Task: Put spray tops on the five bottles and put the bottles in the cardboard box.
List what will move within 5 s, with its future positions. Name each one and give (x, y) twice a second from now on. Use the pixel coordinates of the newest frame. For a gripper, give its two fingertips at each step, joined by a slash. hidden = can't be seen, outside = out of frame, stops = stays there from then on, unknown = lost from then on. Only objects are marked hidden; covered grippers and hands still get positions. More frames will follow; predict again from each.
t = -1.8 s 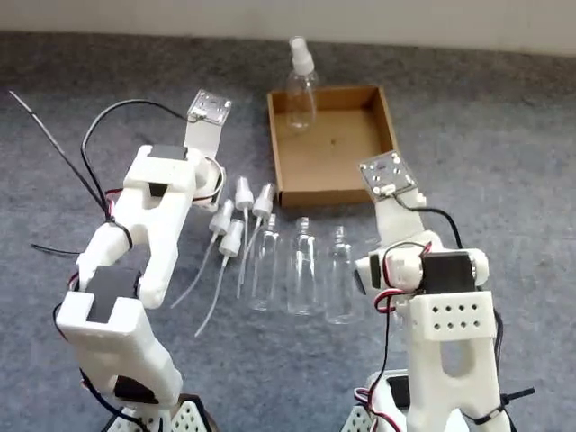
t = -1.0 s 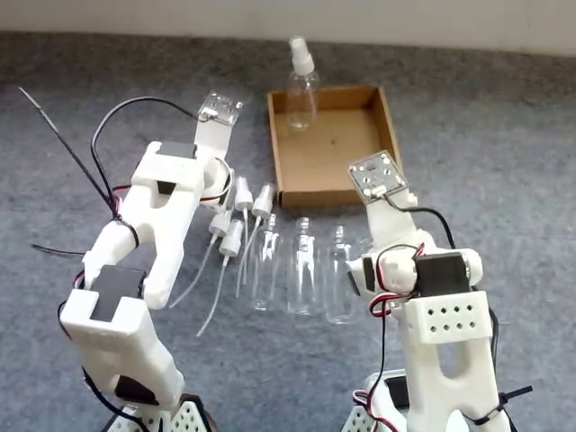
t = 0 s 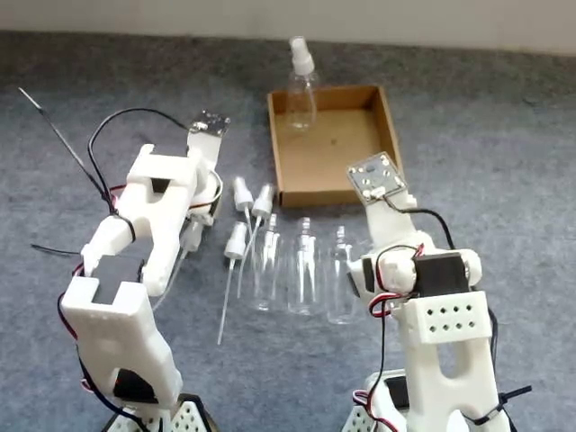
white spray top with tube: (182, 257) (157, 193) (144, 149) (279, 139) (284, 138) (290, 136) (295, 135) (292, 136) (288, 136) (290, 139) (299, 146)
clear plastic bottle: (374, 281) (356, 253) (284, 247) stops
left gripper: (184, 224)/(203, 229) (151, 164)/(175, 167) (141, 80)/(177, 85) (288, 66)/(321, 81) (299, 62)/(331, 76) (310, 59)/(340, 71) (321, 56)/(350, 67) (316, 56)/(346, 68) (311, 57)/(341, 69) (313, 60)/(343, 72) (325, 67)/(356, 79)
right gripper: (355, 286)/(392, 277) (330, 243)/(373, 232) (249, 230)/(293, 214) (251, 237)/(292, 212) stops

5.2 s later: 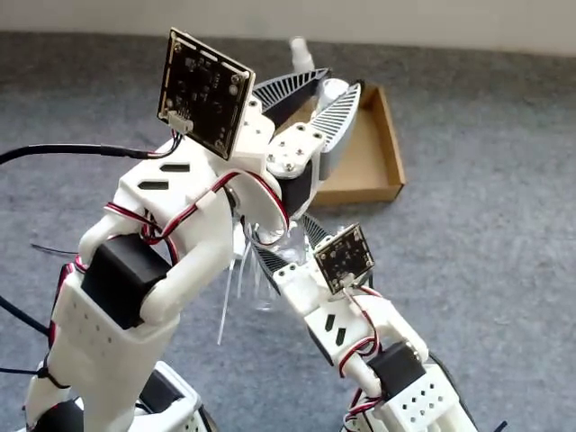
white spray top with tube: (302, 149) (301, 146) (298, 157) (290, 195) (281, 222) (280, 226) (278, 233) stops
left gripper: (329, 70)/(361, 82) (327, 66)/(357, 77) (318, 84)/(347, 95) (294, 139)/(321, 150) (274, 177)/(298, 188) (267, 176)/(297, 191) (253, 170)/(294, 193) (230, 172)/(263, 186) (222, 174)/(250, 182) (225, 174)/(255, 180) (246, 188)/(273, 201)

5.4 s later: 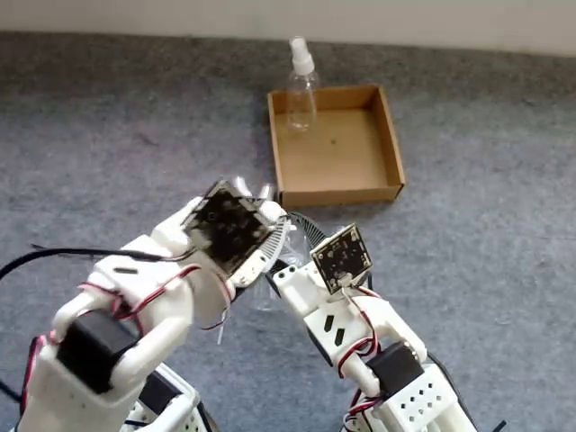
white spray top with tube: (279, 234) (276, 229) (322, 194) (350, 140) (353, 90) (359, 84) (364, 79) (366, 78) (369, 75) (370, 73) (367, 77)
clear plastic bottle: (286, 249) (286, 249) (326, 214) (350, 161) (352, 110) (357, 105) (362, 101) (363, 100) (365, 97) (365, 96) (364, 102)
left gripper: (264, 200)/(288, 217) (261, 190)/(286, 209) (198, 190)/(220, 199) (157, 197)/(177, 199) (153, 207)/(171, 208) stops
right gripper: (253, 238)/(292, 212) (253, 238)/(292, 212) (295, 191)/(342, 180) (322, 133)/(371, 130) (328, 87)/(371, 83) (336, 82)/(376, 81) (344, 78)/(382, 79) (346, 80)/(383, 79) (350, 75)/(387, 75) (353, 61)/(390, 61) (355, 48)/(394, 49)

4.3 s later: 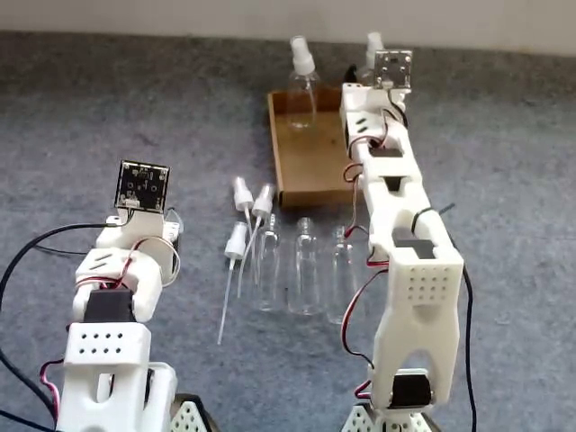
clear plastic bottle: (366, 94) (364, 100) (363, 105) stops
right gripper: (352, 66)/(389, 66) (354, 53)/(393, 54) (357, 35)/(398, 36) (359, 26)/(404, 27) (351, 153)/(389, 149) (324, 236)/(360, 229) (324, 259)/(360, 253) (343, 272)/(376, 268) (422, 271)/(453, 276) (456, 266)/(487, 277) (461, 257)/(494, 269)

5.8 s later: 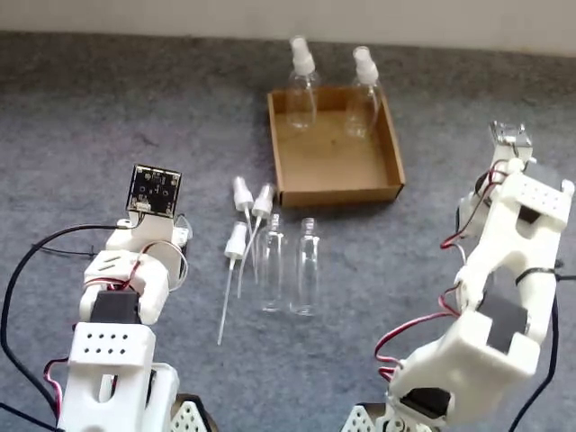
white spray top with tube: (248, 222) (248, 222) (248, 222) (248, 222) (248, 222) (248, 222) (248, 222) (246, 222) (237, 211) (177, 171) (149, 138)
clear plastic bottle: (491, 266) (491, 266) (491, 266) (486, 264) (467, 262) (411, 269) (382, 285) (379, 291) (370, 287) (332, 261) (300, 240)
left gripper: (166, 213)/(184, 215) (166, 213)/(184, 215) (166, 213)/(184, 215) (166, 213)/(184, 215) (167, 213)/(185, 215) (178, 209)/(199, 212) (206, 188)/(230, 190) (235, 188)/(259, 192) (227, 174)/(247, 177) (159, 113)/(184, 114) (128, 64)/(159, 64)
right gripper: (468, 243)/(506, 257) (468, 244)/(507, 255) (468, 245)/(509, 253) (464, 241)/(502, 250) (446, 238)/(481, 248) (389, 254)/(428, 255) (361, 283)/(401, 278) (358, 290)/(397, 284) (348, 286)/(388, 278) (307, 257)/(348, 243) (272, 233)/(315, 213)

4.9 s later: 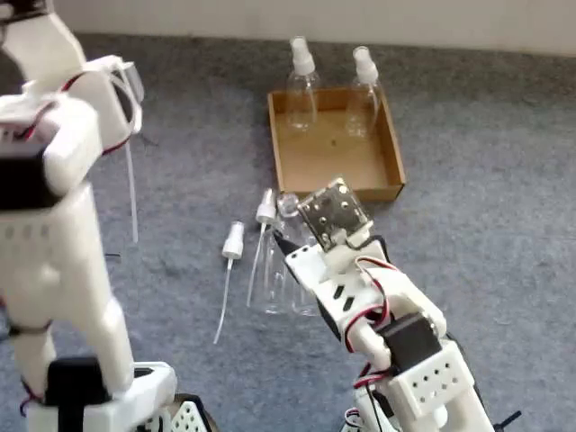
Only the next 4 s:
white spray top with tube: (129, 139) (228, 132) (293, 132) (306, 141) (314, 155) (303, 186) (293, 212) (292, 215) (293, 217)
left gripper: (104, 65)/(133, 65) (226, 60)/(260, 63) (306, 63)/(342, 68) (322, 75)/(355, 84) (331, 93)/(361, 105) (305, 131)/(336, 144) (283, 157)/(315, 170) (265, 154)/(301, 165) (261, 161)/(296, 174)
right gripper: (274, 233)/(317, 214) (267, 231)/(309, 208) (263, 230)/(305, 205) (265, 233)/(308, 207) stops

